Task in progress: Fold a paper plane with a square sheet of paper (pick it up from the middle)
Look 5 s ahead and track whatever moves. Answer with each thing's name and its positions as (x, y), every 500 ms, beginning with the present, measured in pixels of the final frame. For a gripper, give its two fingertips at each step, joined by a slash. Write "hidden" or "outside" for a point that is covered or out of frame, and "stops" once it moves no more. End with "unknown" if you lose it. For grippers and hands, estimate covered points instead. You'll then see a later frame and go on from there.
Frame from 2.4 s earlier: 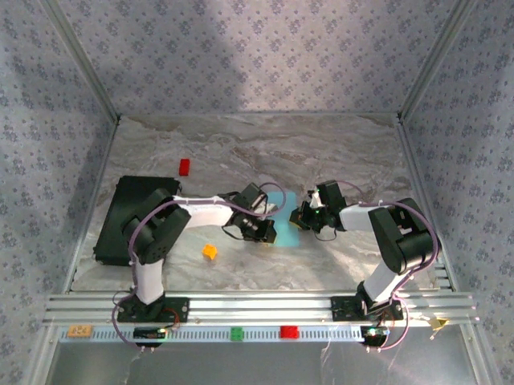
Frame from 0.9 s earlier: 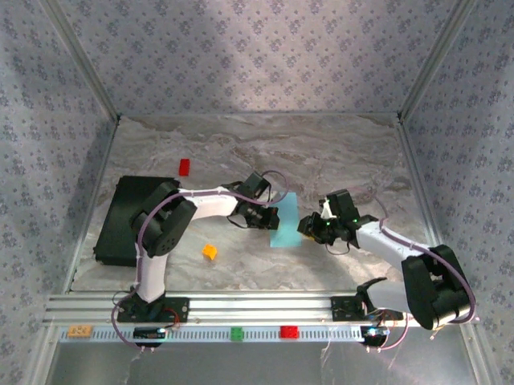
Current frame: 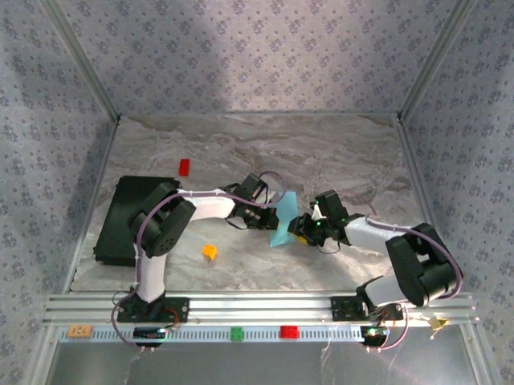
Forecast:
light blue paper sheet: (283, 218) (284, 219) (284, 219) (284, 219) (291, 216) (311, 205) (309, 208) (285, 216) stops
robot's left gripper: (277, 229)/(277, 229) (277, 229)/(277, 229) (277, 229)/(277, 229) (275, 229)/(276, 229) (270, 216)/(275, 217) (253, 208)/(258, 208) (212, 202)/(218, 200) (201, 201)/(208, 199) (236, 209)/(241, 208) (261, 216)/(266, 214) (266, 219)/(271, 217)
robot's right gripper: (288, 231)/(296, 236) (287, 217)/(294, 223) (291, 218)/(294, 221) (293, 221)/(294, 221) (300, 214)/(300, 214) (316, 201)/(316, 201) (309, 204)/(310, 204) (266, 213)/(276, 211) (296, 219)/(298, 221) (293, 219)/(293, 219) (294, 221)/(294, 221)

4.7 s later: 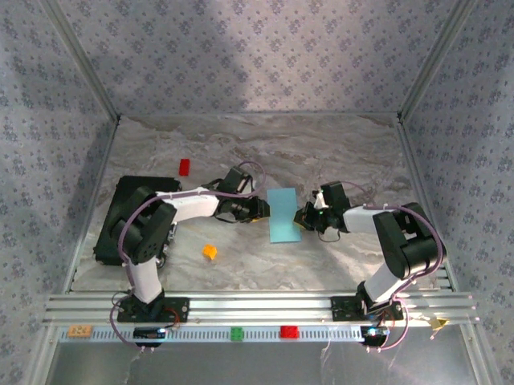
robot's right gripper: (294, 221)/(294, 221) (294, 221)/(294, 221) (294, 221)/(294, 221) (294, 221)/(294, 221) (294, 221)/(294, 221) (294, 221)/(297, 224) (287, 217)/(296, 219) (259, 247)/(269, 235) (259, 246)/(266, 234) (263, 239)/(266, 235) (265, 237)/(265, 237)

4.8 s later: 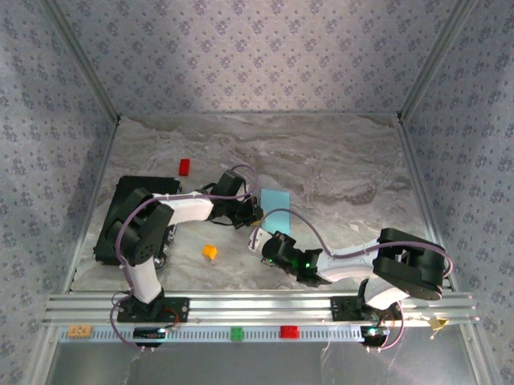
light blue paper sheet: (275, 217) (274, 217) (273, 218) (271, 221) (270, 225) (268, 229) stops
robot's left gripper: (264, 220)/(264, 220) (257, 221)/(266, 216) (248, 214)/(259, 208) (251, 209)/(259, 206) (264, 204)/(267, 203) (265, 213)/(267, 213) stops
robot's right gripper: (265, 238)/(266, 237) (266, 235)/(266, 235) (268, 236)/(268, 235) (264, 241)/(264, 241) (261, 248)/(261, 248) (263, 247)/(263, 246) (272, 235)/(273, 235) stops

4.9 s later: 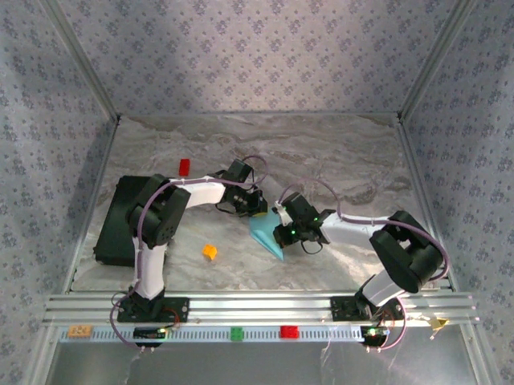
robot's left gripper: (265, 214)/(267, 213) (265, 213)/(267, 213) (265, 212)/(268, 211) (256, 208)/(258, 208) (267, 229)/(267, 229) (267, 235)/(267, 235) stops
robot's right gripper: (276, 237)/(277, 237) (276, 236)/(276, 236) (276, 236)/(276, 236) (275, 235)/(275, 235) (275, 235)/(275, 235) (275, 235)/(275, 235) (275, 235)/(275, 235) (275, 235)/(275, 235) (275, 230)/(282, 228) (265, 247)/(266, 247) (265, 250)/(265, 250)

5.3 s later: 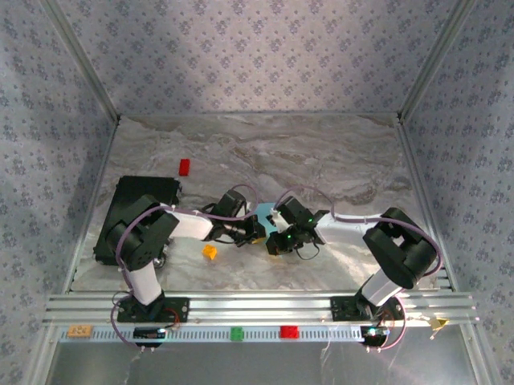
robot's left gripper: (266, 237)/(266, 237) (267, 237)/(267, 237) (267, 237)/(267, 237) (267, 237)/(267, 237) (267, 237)/(267, 237) (267, 236)/(267, 236) (268, 234)/(268, 234) (267, 237)/(267, 237) (258, 228)/(258, 228) (251, 220)/(251, 220) (260, 232)/(260, 232)
robot's right gripper: (268, 251)/(269, 251) (269, 251)/(269, 251) (272, 252)/(273, 252) (277, 256)/(278, 256) (278, 245)/(279, 245) (273, 245)/(274, 245) (276, 246)/(277, 246) stops

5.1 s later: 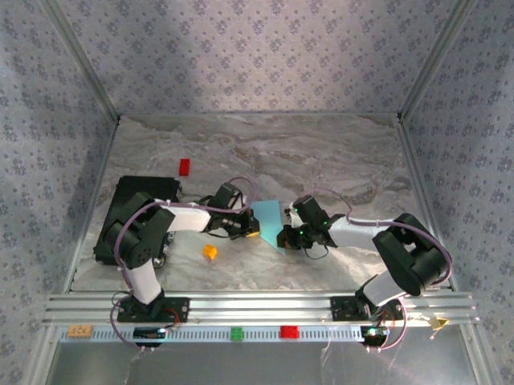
robot's left gripper: (259, 231)/(259, 231) (259, 231)/(259, 231) (260, 231)/(260, 231) (260, 231)/(260, 231) (260, 231)/(260, 231) (260, 230)/(260, 230) (260, 230)/(260, 230) (261, 227)/(262, 227) (266, 233)/(266, 233) (254, 223)/(254, 223) (244, 214)/(251, 210)
robot's right gripper: (278, 244)/(279, 244) (269, 234)/(269, 234) (266, 241)/(267, 241) (276, 247)/(276, 247) (267, 244)/(267, 244) (283, 254)/(284, 254) (274, 241)/(275, 241) (278, 244)/(278, 244) (278, 244)/(278, 244) (278, 243)/(278, 243) (282, 242)/(282, 242)

